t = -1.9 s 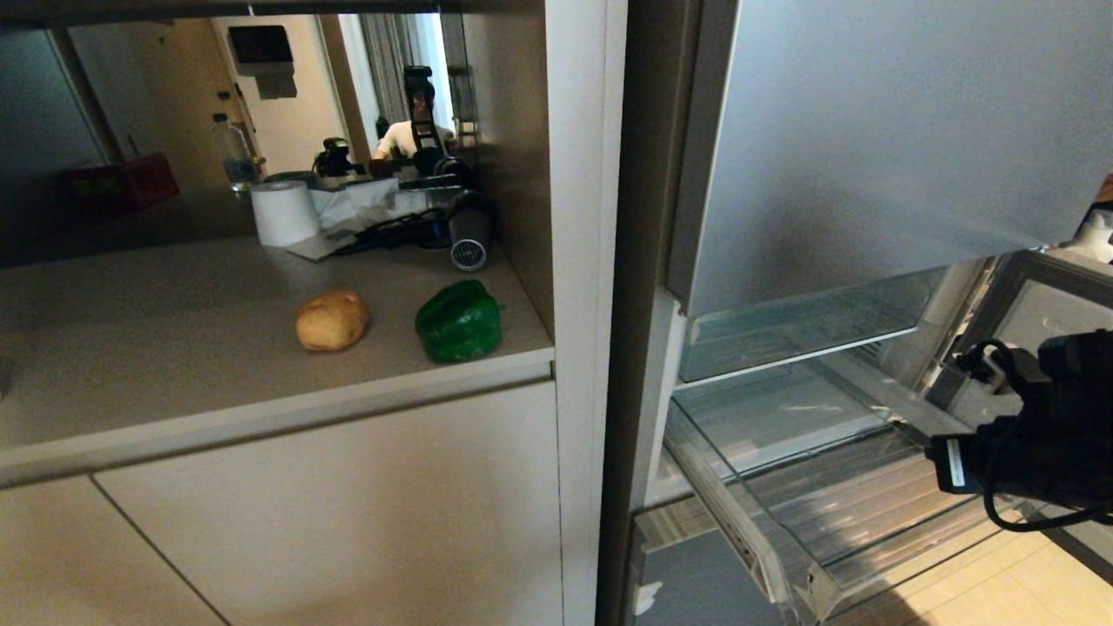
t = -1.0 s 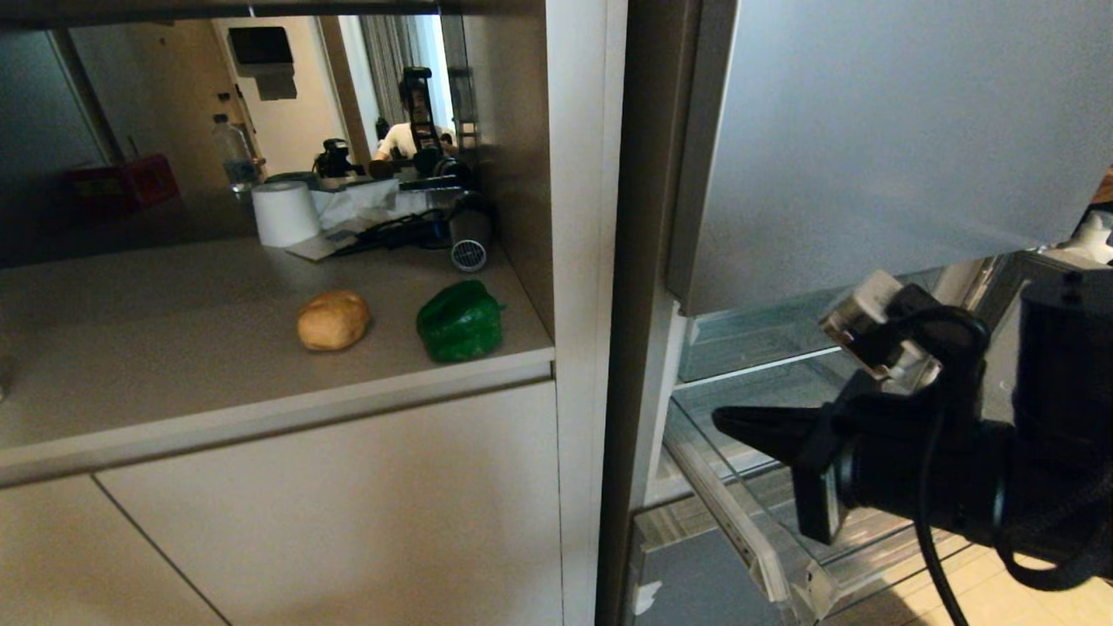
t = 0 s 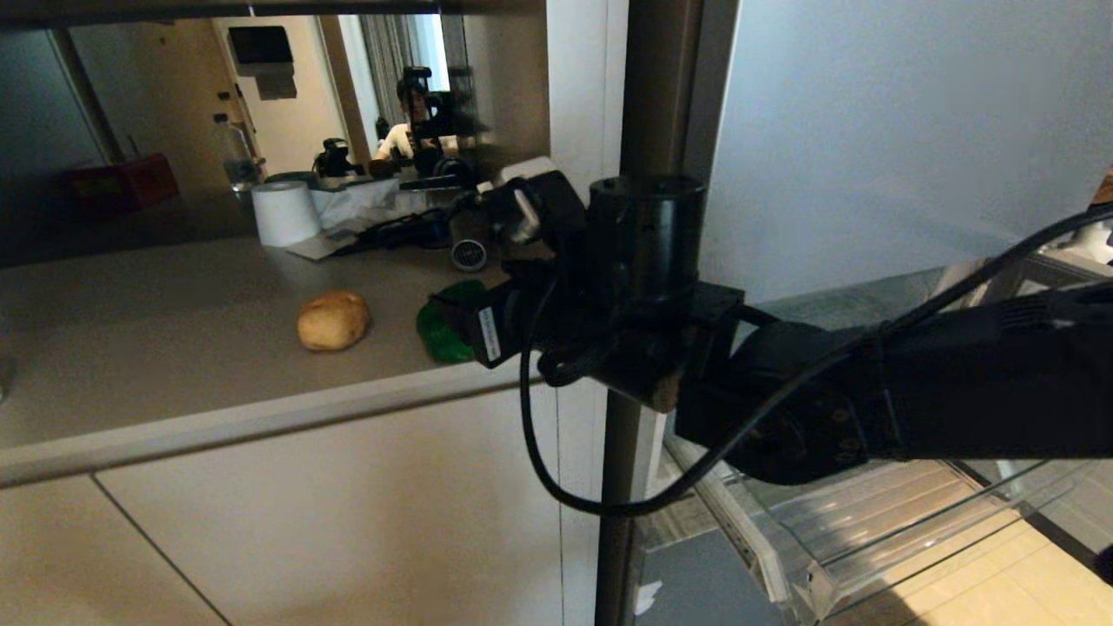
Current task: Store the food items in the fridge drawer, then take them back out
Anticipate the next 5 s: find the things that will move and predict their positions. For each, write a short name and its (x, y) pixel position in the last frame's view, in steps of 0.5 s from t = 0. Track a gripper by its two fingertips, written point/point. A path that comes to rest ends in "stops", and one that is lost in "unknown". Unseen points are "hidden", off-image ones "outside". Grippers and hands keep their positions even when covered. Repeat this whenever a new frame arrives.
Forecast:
green bell pepper: (459, 322) (459, 322) (459, 322) (459, 322) (463, 322) (477, 332) (534, 381) (591, 430) (698, 472) (872, 469) (920, 447)
right gripper: (428, 297)/(503, 264) (404, 266)/(486, 248) (409, 288)/(494, 272) (409, 306)/(496, 293) (414, 313)/(495, 298) (427, 329)/(505, 312) (476, 385)/(563, 361) (524, 441)/(620, 409) (623, 482)/(724, 449) (799, 463)/(884, 442) (857, 435)/(929, 422)

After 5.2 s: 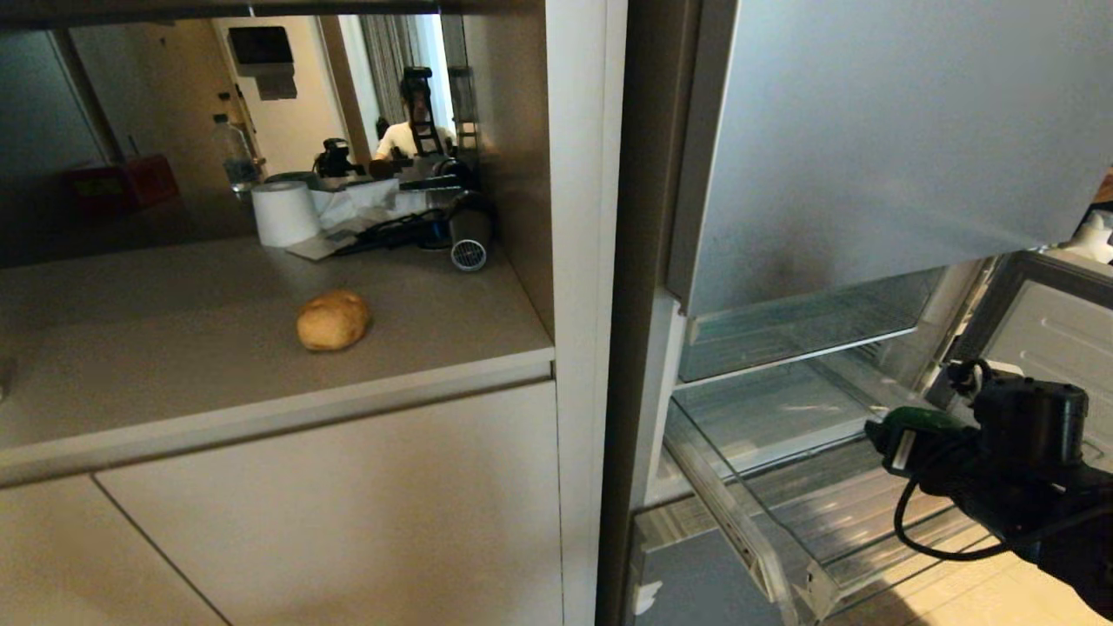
green bell pepper: (923, 438) (906, 429) (888, 444) (866, 469) (850, 487) (850, 487) (897, 508) (967, 539) (1037, 570) (1066, 587) (1068, 588)
potato: (332, 320) (332, 320) (332, 320) (332, 320) (332, 320) (332, 320) (375, 314) (440, 305) (504, 297) (534, 294) (536, 294)
clear plastic fridge drawer: (838, 482) (838, 482) (838, 482) (838, 482) (838, 482) (838, 482) (878, 495) (938, 515) (997, 535) (1023, 545) (1024, 546)
right gripper: (864, 424)/(934, 414) (853, 416)/(920, 405) (849, 410)/(921, 397) (850, 404)/(929, 388) (869, 408)/(940, 391) (937, 437)/(964, 429) (960, 466)/(972, 461) (959, 495)/(972, 490) (958, 523)/(972, 519) (869, 524)/(882, 517) (675, 410)/(687, 402)

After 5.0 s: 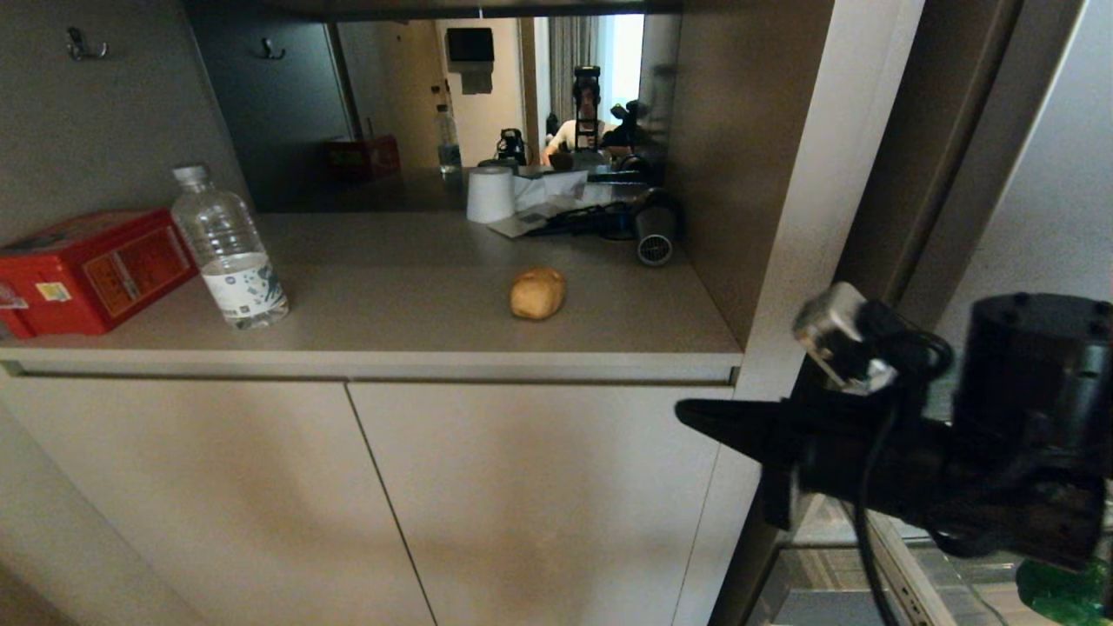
potato: (536, 294) (536, 294) (536, 294) (536, 294) (536, 294) (539, 293) (544, 286) (551, 278) (609, 331) (760, 449) (890, 486)
right gripper: (675, 410)/(687, 402) (562, 249)/(584, 239) (511, 243)/(577, 231) (506, 253)/(581, 243) (495, 272)/(573, 262) (498, 285)/(568, 272) (503, 283)/(570, 269) (511, 276)/(575, 262) (563, 330)/(635, 311) (704, 445)/(786, 416) (836, 469)/(917, 455)

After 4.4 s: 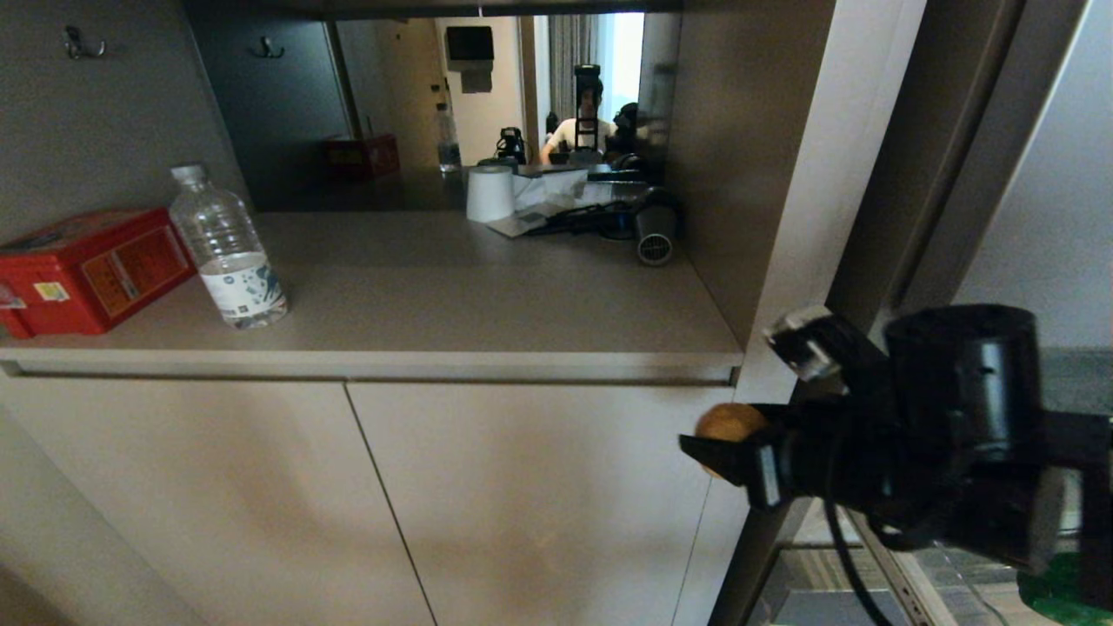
potato: (734, 442) (864, 479) (995, 516) (1061, 532) (1085, 523) (1103, 514) (1110, 512) (1107, 517) (1094, 522) (1100, 499) (1090, 490)
right gripper: (678, 440)/(760, 409) (809, 464)/(891, 447) (940, 488)/(1022, 485) (1009, 497)/(1088, 502) (1037, 492)/(1104, 498) (1063, 485)/(1111, 493) (1083, 486)/(1111, 493) (1096, 493)/(1111, 497) (1099, 495)/(1111, 496) outside outside

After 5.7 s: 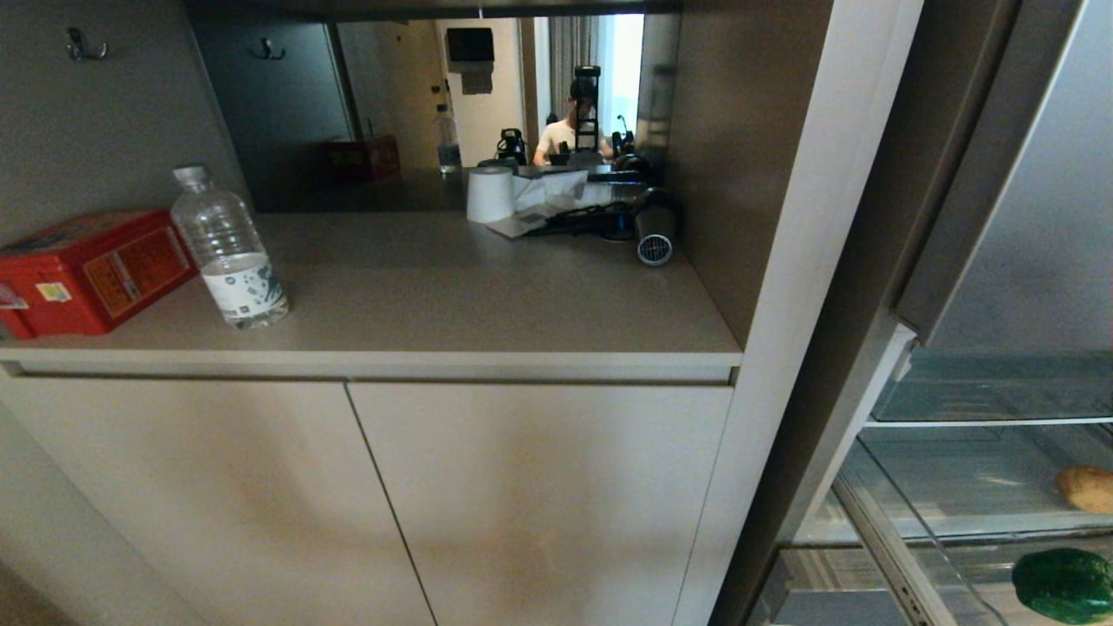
green bell pepper: (1068, 588) (1068, 588) (1047, 562) (1012, 522) (965, 471) (922, 434) stops
potato: (1089, 489) (1089, 489) (1077, 474) (1048, 449) (1008, 416) (968, 390) stops
clear plastic fridge drawer: (1024, 546) (1024, 546) (1018, 534) (1006, 513) (993, 485) (982, 458) stops

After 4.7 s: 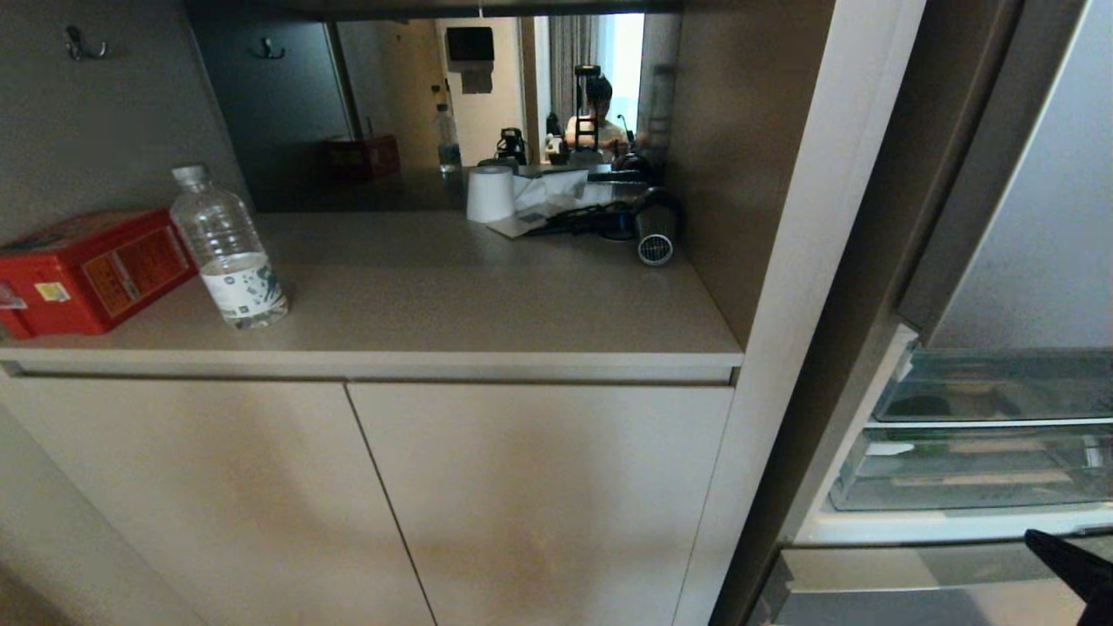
green bell pepper: (920, 431) (920, 431) (920, 431) (920, 431) (908, 427) (795, 412) (646, 392) (506, 374) (481, 375) (455, 377) (447, 377)
potato: (965, 388) (965, 388) (965, 388) (965, 388) (952, 383) (835, 364) (682, 340) (537, 318) (512, 320) (487, 321) (478, 322)
clear plastic fridge drawer: (981, 456) (981, 456) (981, 456) (981, 456) (970, 450) (848, 429) (686, 402) (534, 378) (508, 380) (482, 383) (473, 384)

